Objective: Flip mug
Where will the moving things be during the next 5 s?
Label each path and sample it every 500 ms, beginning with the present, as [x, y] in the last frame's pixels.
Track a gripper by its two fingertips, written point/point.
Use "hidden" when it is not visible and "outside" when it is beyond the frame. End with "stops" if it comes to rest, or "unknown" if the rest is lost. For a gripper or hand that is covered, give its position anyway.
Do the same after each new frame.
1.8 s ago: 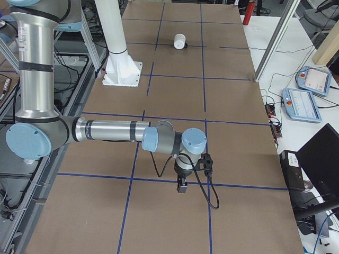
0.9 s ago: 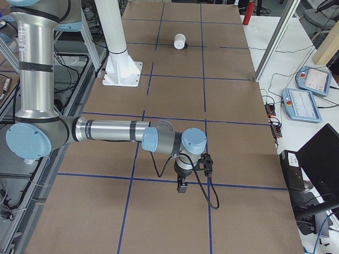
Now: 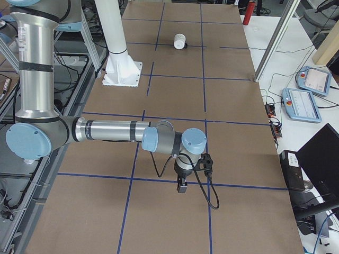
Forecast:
white mug with black handle: [180, 41] [180, 41] [180, 41] [180, 41] [180, 41] [180, 41] [180, 41] [179, 40] [179, 44] [180, 49] [175, 58]
robot's left gripper: outside/[192, 3] [192, 15]/[190, 18] [189, 29]/[187, 30] [186, 37]/[185, 36] [180, 40]/[180, 39] [178, 41]/[177, 39] [174, 41]/[174, 41] [176, 42]/[175, 41] [177, 44]/[177, 44] [178, 53]/[179, 53] [174, 64]/[174, 64]

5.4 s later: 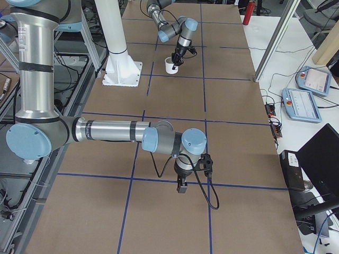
robot's left gripper: [171, 71]/[172, 72] [173, 73]/[173, 74] [173, 74]/[173, 74] [172, 72]/[174, 77] [174, 63]/[177, 69] [182, 48]/[183, 53] [192, 31]/[191, 36] [193, 13]/[190, 18] outside/[185, 4] stops

